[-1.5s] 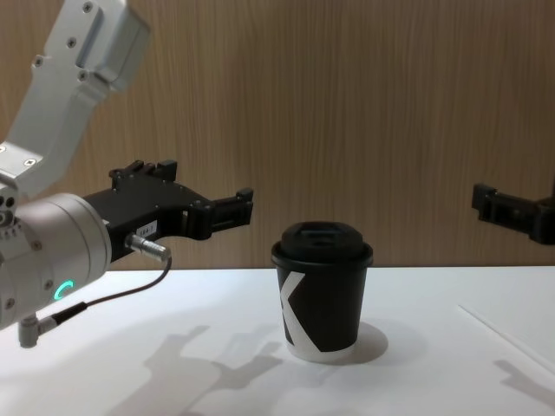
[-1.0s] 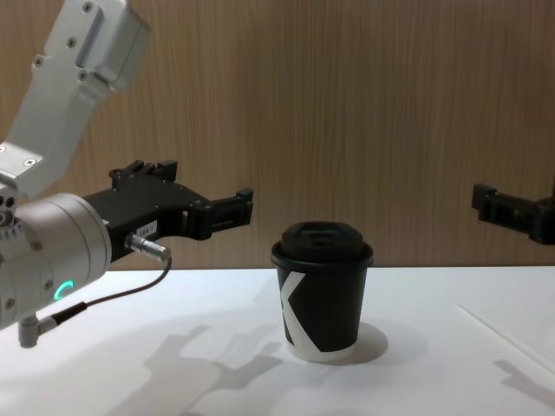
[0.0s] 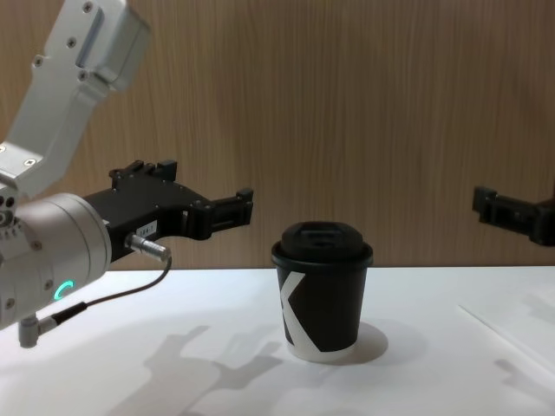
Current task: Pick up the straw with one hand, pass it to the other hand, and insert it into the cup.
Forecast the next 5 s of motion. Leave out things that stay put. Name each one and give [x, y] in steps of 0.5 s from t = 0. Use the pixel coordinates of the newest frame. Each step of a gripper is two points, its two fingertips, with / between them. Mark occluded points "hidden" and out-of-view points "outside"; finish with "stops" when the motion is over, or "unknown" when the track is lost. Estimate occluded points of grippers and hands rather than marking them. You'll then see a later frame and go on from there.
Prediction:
right gripper: [479, 198]/[553, 189] [482, 221]/[553, 210] [484, 244]/[553, 232] [490, 268]/[553, 255] [494, 292]/[553, 278] [492, 309]/[553, 295] [495, 319]/[553, 306] [501, 330]/[553, 317] [507, 341]/[553, 328] [512, 346]/[553, 334] [519, 350]/[553, 339]

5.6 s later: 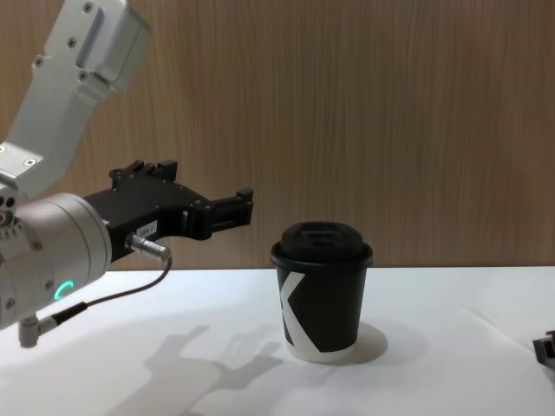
white straw: [517, 341] [518, 339] [520, 305] [519, 220] [507, 148] [496, 112] [481, 100] [466, 87] [455, 83] [448, 84] [439, 87]
left gripper: [170, 167]/[247, 197] [170, 167]/[247, 197] [170, 167]/[247, 197] [170, 167]/[247, 197] [187, 137]/[263, 167] [212, 90]/[289, 120] [228, 83]/[298, 93] [245, 75]/[308, 66] [257, 75]/[314, 48] [265, 80]/[320, 35] [276, 78]/[326, 23]
right gripper: [539, 351]/[552, 346] [540, 352]/[551, 348] [543, 319]/[552, 315] [540, 235]/[549, 233] [525, 161]/[532, 161] [507, 120]/[514, 122] [483, 97]/[490, 101] [460, 74]/[466, 80] [446, 66]/[451, 72] [438, 67]/[444, 74] [428, 70]/[434, 77]

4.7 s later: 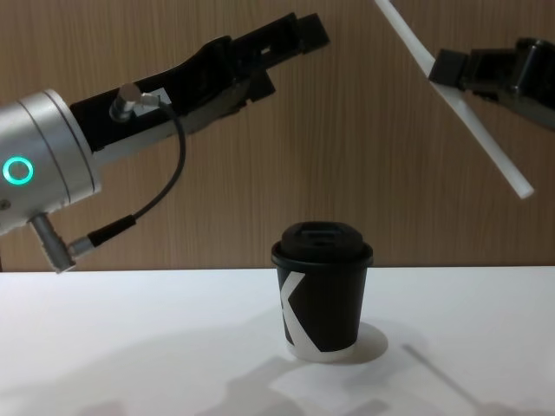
white straw: [446, 85] [434, 89] [423, 93] [411, 97] [397, 101] [386, 109] [384, 110] [375, 111] [343, 135] [319, 130] [290, 115]
left gripper: [269, 82]/[322, 29] [282, 75]/[329, 19] [294, 67]/[337, 8] [306, 61]/[343, 0] [313, 58]/[342, 0] [320, 49]/[343, 0] [321, 40]/[330, 15] [315, 42]/[319, 31] [305, 49]/[307, 41] [289, 39]/[291, 32] [267, 10]/[269, 4]
right gripper: [435, 68]/[441, 75] [424, 71]/[429, 78] [412, 74]/[418, 82] [400, 78]/[405, 86] [384, 83]/[390, 91] [374, 90]/[379, 98] [374, 92]/[379, 99] [372, 92]/[381, 101] [357, 85]/[379, 108] [344, 76]/[387, 114] [341, 74]/[391, 117]

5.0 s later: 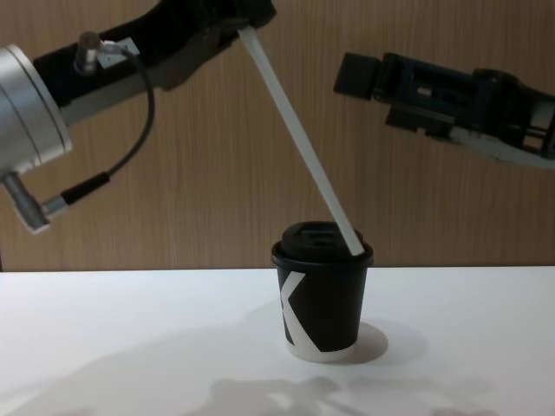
white straw: [290, 115] [275, 94] [265, 92] [262, 95] [269, 102] [277, 108] [282, 116] [286, 120] [289, 122] [293, 126] [293, 132]
left gripper: [267, 10]/[269, 4] [256, 2]/[258, 1] [251, 0]/[253, 0] [255, 0]/[257, 0] [264, 5]/[266, 2] [274, 13]/[276, 10] [280, 24]/[282, 21] [284, 31]/[286, 28] [288, 37]/[290, 34] [293, 44]/[295, 42] [294, 52]/[296, 49]

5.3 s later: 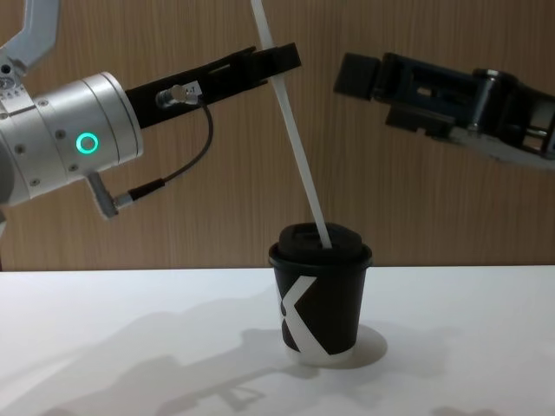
white straw: [293, 135] [297, 146] [301, 156] [316, 218] [319, 225] stops
left gripper: [295, 56]/[297, 54] [299, 67]/[302, 64] [303, 77]/[308, 75] [286, 76]/[317, 65] [268, 62]/[322, 35] [244, 39]/[305, 8] [229, 26]/[290, 0] [223, 22]/[284, 0] stops

